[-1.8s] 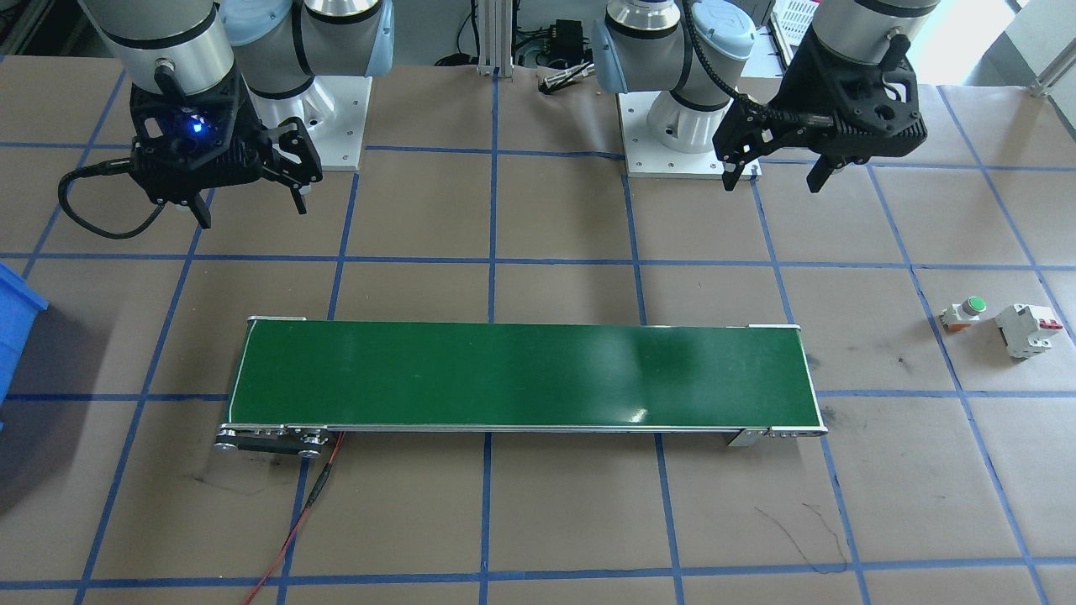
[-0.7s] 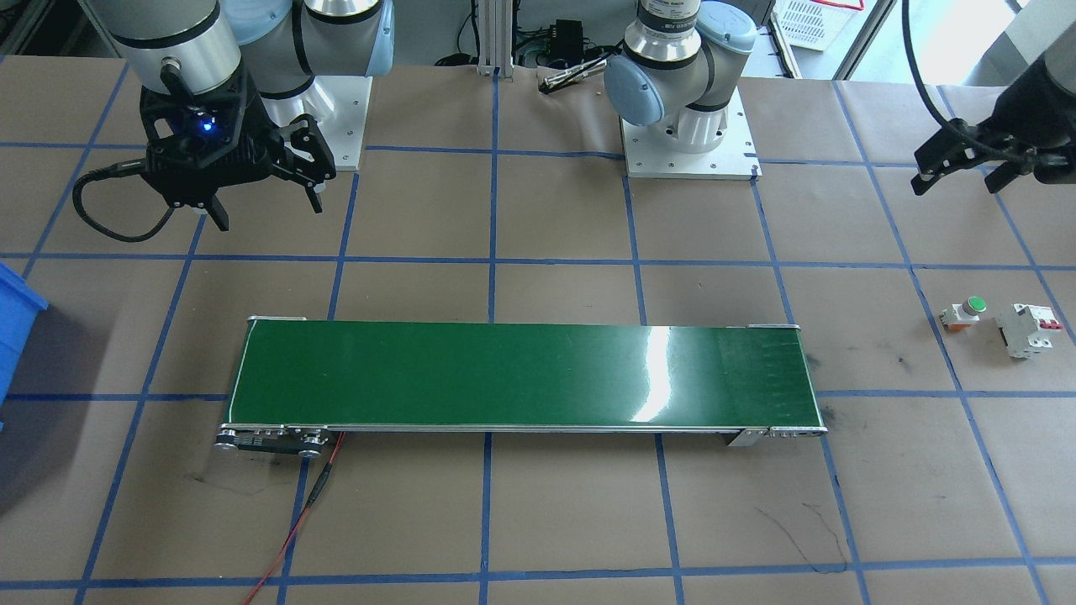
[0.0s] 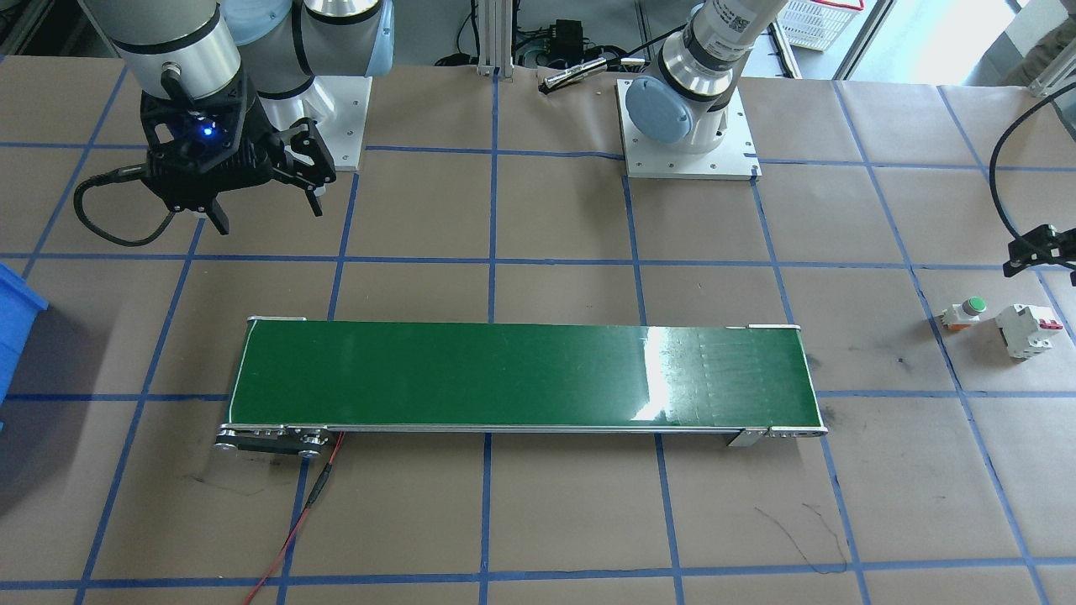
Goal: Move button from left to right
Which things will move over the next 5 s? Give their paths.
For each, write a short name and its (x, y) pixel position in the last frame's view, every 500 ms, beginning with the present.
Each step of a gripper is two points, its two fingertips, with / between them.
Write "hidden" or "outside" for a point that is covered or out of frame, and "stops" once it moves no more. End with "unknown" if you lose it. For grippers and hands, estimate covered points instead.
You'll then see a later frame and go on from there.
green-capped push button: (962, 314) (962, 314) (962, 314) (962, 314) (962, 314) (962, 313) (965, 301) (914, 317) (856, 338) (815, 354) (792, 361)
right gripper: (1007, 276)/(1073, 284) (982, 282)/(1044, 294) (957, 289)/(1015, 303) (943, 296)/(999, 312) (940, 304)/(992, 319) (940, 312)/(982, 323) (947, 298)/(986, 311) (895, 314)/(937, 326) (834, 334)/(879, 345) (795, 347)/(837, 362) (772, 346)/(819, 365)

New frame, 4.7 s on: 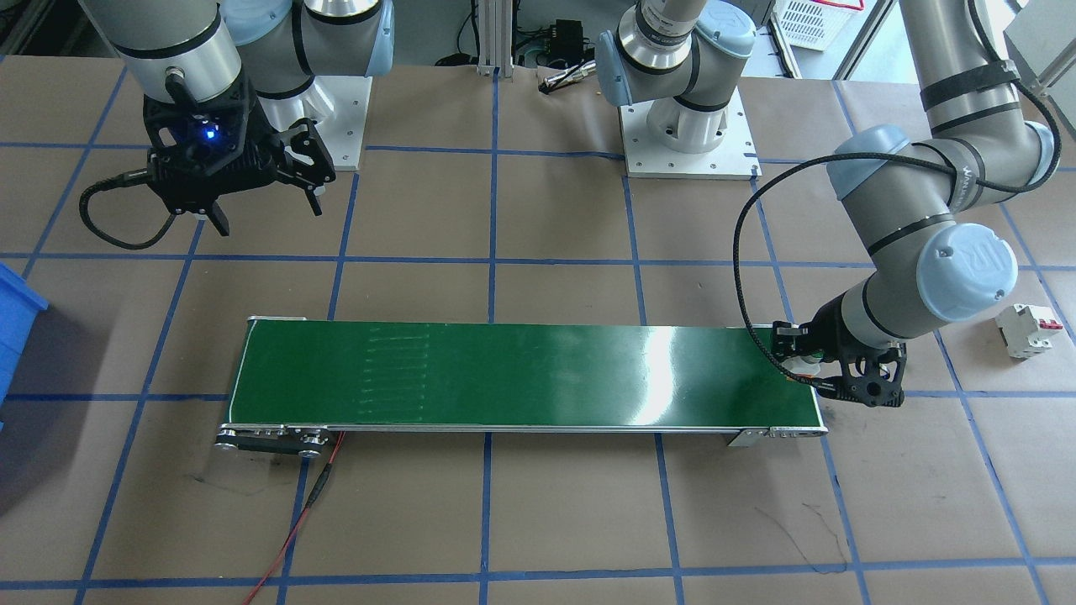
green-capped push button: (800, 360) (787, 362) (773, 365) (758, 368) (715, 367) (673, 366) (630, 366) (587, 366) (548, 366) (516, 365) (479, 365)
left gripper: (225, 235)/(319, 215) (225, 235)/(319, 215) (225, 235)/(319, 215) (226, 236)/(320, 216) (243, 241)/(332, 233) (261, 249)/(346, 251) (295, 293)/(384, 288) (328, 338)/(423, 325) (349, 367)/(447, 349) (349, 369)/(448, 351) (352, 373)/(443, 357)
right gripper: (780, 351)/(822, 368) (768, 343)/(817, 364) (755, 335)/(812, 360) (743, 325)/(807, 353) (738, 268)/(811, 287) (733, 214)/(814, 223) (736, 195)/(816, 199) (739, 175)/(818, 175) (741, 162)/(818, 158) stops

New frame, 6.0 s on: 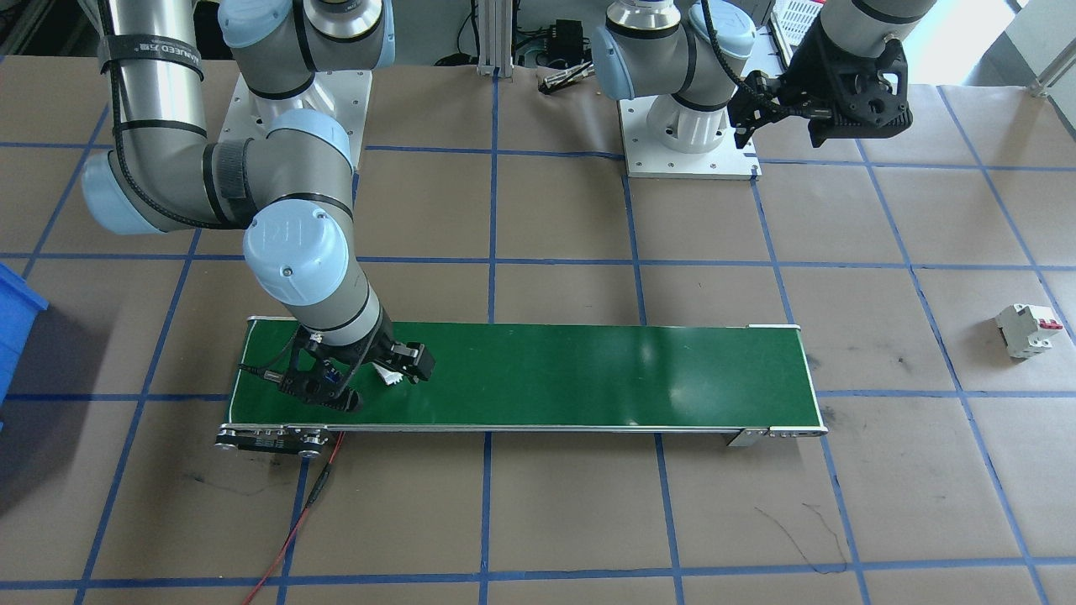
green-capped push button: (390, 368) (304, 373) (219, 378) (158, 382) hidden hidden hidden hidden hidden hidden hidden
left gripper: (373, 390)/(414, 376) (290, 394)/(329, 378) (207, 399)/(245, 380) (148, 402)/(185, 382) outside outside outside outside outside outside (37, 193)/(145, 187)

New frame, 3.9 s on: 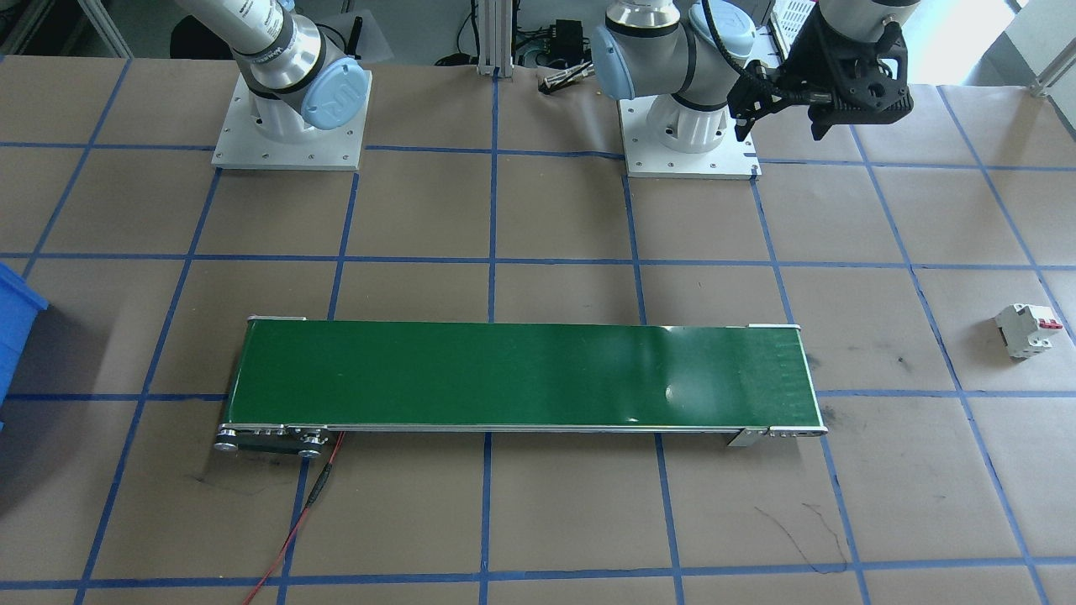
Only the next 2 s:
left gripper: outside outside (37, 193)/(145, 187) (68, 188)/(174, 184) (109, 181)/(211, 180)

